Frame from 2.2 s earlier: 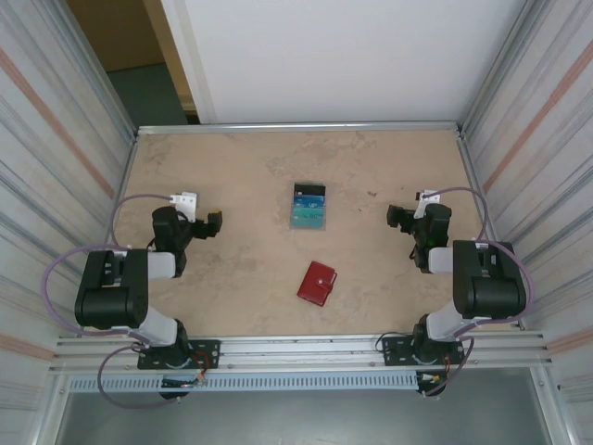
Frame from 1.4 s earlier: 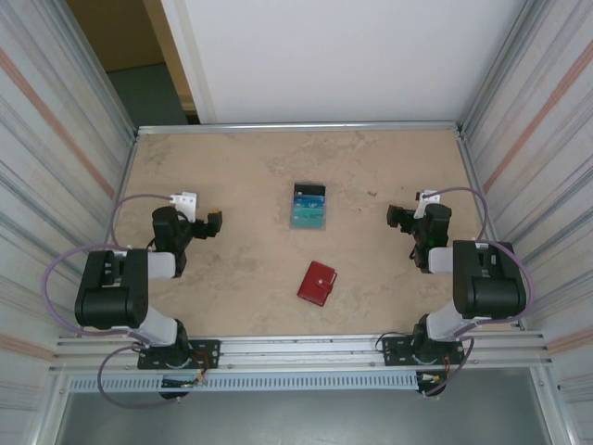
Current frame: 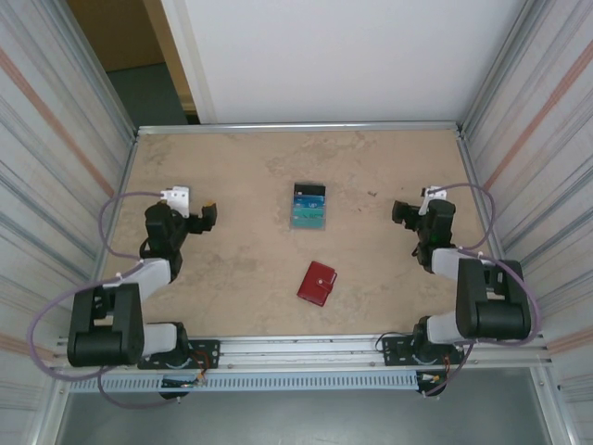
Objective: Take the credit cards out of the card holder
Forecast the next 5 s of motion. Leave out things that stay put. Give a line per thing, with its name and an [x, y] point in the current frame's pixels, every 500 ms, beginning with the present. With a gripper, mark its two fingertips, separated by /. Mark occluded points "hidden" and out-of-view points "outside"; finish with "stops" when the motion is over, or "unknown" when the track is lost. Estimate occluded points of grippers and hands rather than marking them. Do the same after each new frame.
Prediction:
red card holder: [317, 283] [317, 283] [317, 283] [317, 283] [317, 283] [317, 281] [307, 264] [297, 246] [297, 241] [302, 239] [307, 234]
robot's left gripper: [178, 200]/[210, 202] [227, 212]/[258, 219] [280, 262]/[309, 280] [303, 275]/[329, 294] [304, 278]/[329, 298] [304, 277]/[323, 292] [293, 270]/[312, 282] [286, 250]/[305, 259] [287, 247]/[307, 256] [283, 243]/[310, 257] [256, 221]/[282, 230]
robot's right gripper: [404, 201]/[435, 206] [410, 192]/[443, 204] [402, 211]/[435, 225] [402, 215]/[435, 229] [407, 213]/[440, 228] [406, 213]/[438, 228] [366, 224]/[392, 238] [309, 238]/[329, 245] [292, 229]/[304, 233] [296, 227]/[299, 227] [310, 213]/[312, 213]

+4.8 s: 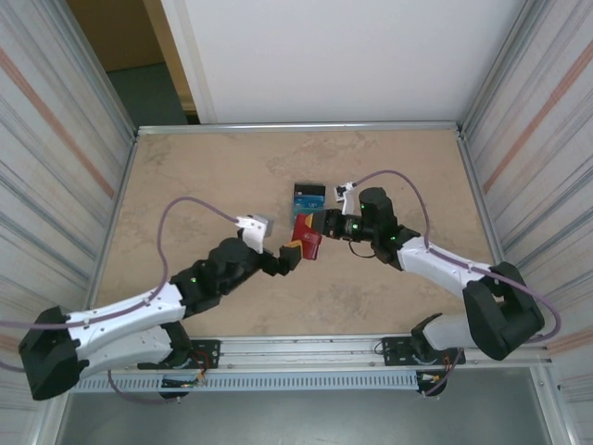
red card holder: [307, 236] [309, 230] [302, 229] [297, 236] [296, 238] [295, 238] [291, 232] [286, 224] [283, 218] stops
robot's left gripper: [269, 229]/[298, 242] [267, 230]/[285, 244] [290, 240]/[297, 257] [294, 241]/[297, 254] [294, 242]/[296, 253] [294, 247]/[296, 253] [292, 249]/[293, 252] [286, 238]/[288, 240] [283, 231]/[286, 233] stops
robot's right gripper: [307, 219]/[310, 220] [307, 212]/[309, 211] [299, 212]/[300, 210] [293, 220]/[294, 218] [292, 221]/[292, 219] [291, 221]/[292, 219] [293, 217]/[300, 212] [305, 218]/[315, 215] [289, 218]/[300, 215] [285, 220]/[297, 217] [284, 219]/[295, 216]

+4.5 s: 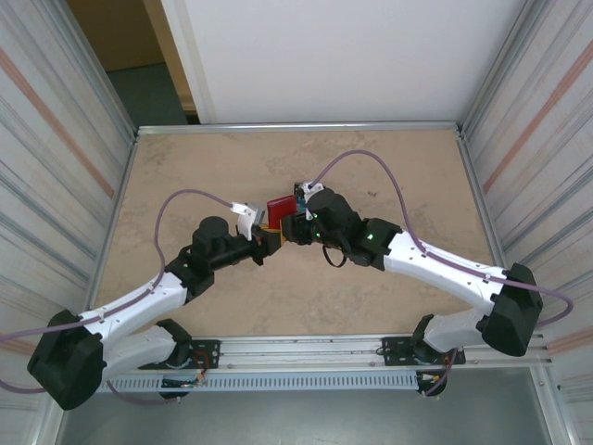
robot's right gripper: [285, 220]/[297, 217] [284, 219]/[295, 216] [287, 218]/[295, 216] [288, 217]/[293, 216] [290, 216]/[291, 216] [291, 216]/[292, 216] [292, 216]/[292, 216] [293, 216]/[293, 216] [294, 217]/[294, 217] [304, 214]/[304, 214] [309, 216]/[323, 212]

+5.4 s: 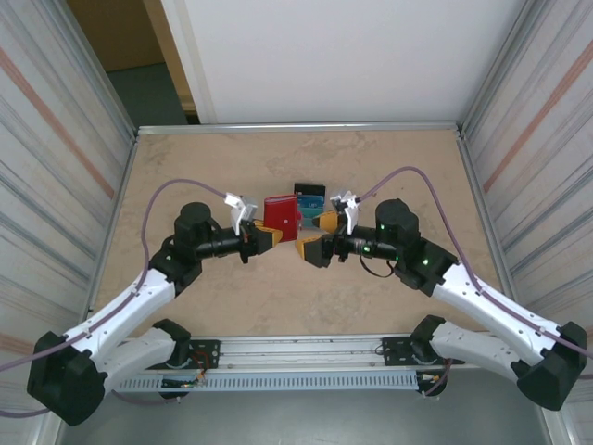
robot's left gripper: [280, 231]/[281, 233] [286, 233]/[287, 235] [286, 232]/[287, 235] [285, 236]/[286, 239] [285, 238]/[285, 241] [284, 238]/[285, 241] [285, 239]/[285, 242] [286, 239]/[286, 242] [287, 233]/[289, 246] [288, 226]/[296, 247] [284, 220]/[303, 239]
robot's right gripper: [297, 241]/[313, 220] [290, 229]/[315, 213] [306, 225]/[316, 214] [306, 226]/[310, 220] [305, 228]/[308, 221] [307, 230]/[310, 222] [304, 231]/[306, 224] [301, 231]/[303, 226] [298, 235]/[299, 234] [305, 224]/[306, 224] [306, 222]/[307, 221]

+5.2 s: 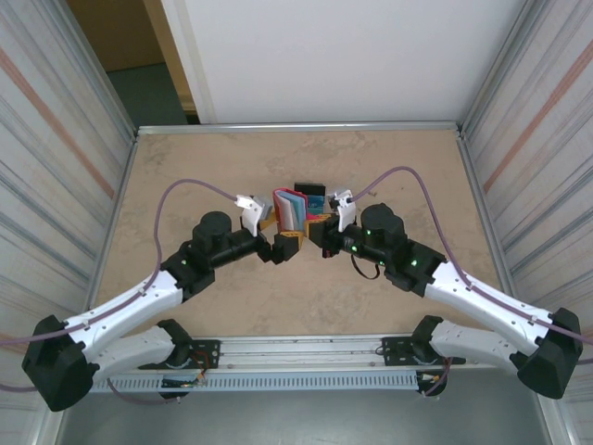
robot's left gripper: [280, 216]/[302, 234] [276, 211]/[298, 226] [274, 212]/[296, 225] [268, 215]/[289, 226] [269, 214]/[292, 227] [277, 219]/[283, 222] [279, 219]/[280, 220] [278, 219]/[280, 220] [280, 222]/[281, 223] [269, 220]/[280, 227] [270, 221]/[283, 232]

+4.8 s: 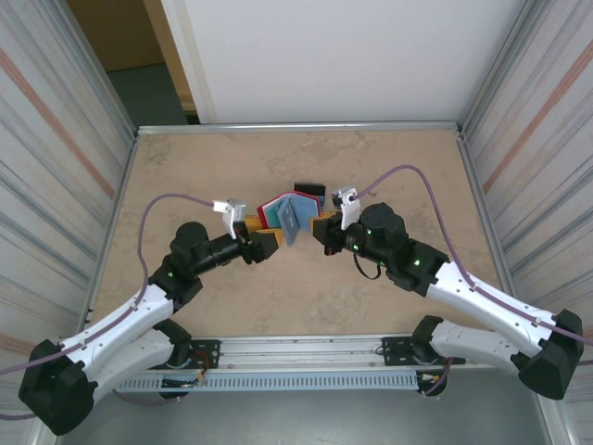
robot's left gripper: [270, 221]/[283, 232] [270, 221]/[284, 232] [270, 223]/[283, 233] [272, 224]/[281, 230] [269, 221]/[279, 227] [269, 220]/[276, 225] [273, 222]/[276, 225] [274, 224]/[277, 226] [278, 226]/[284, 232] [278, 225]/[282, 230] [282, 228]/[283, 229]

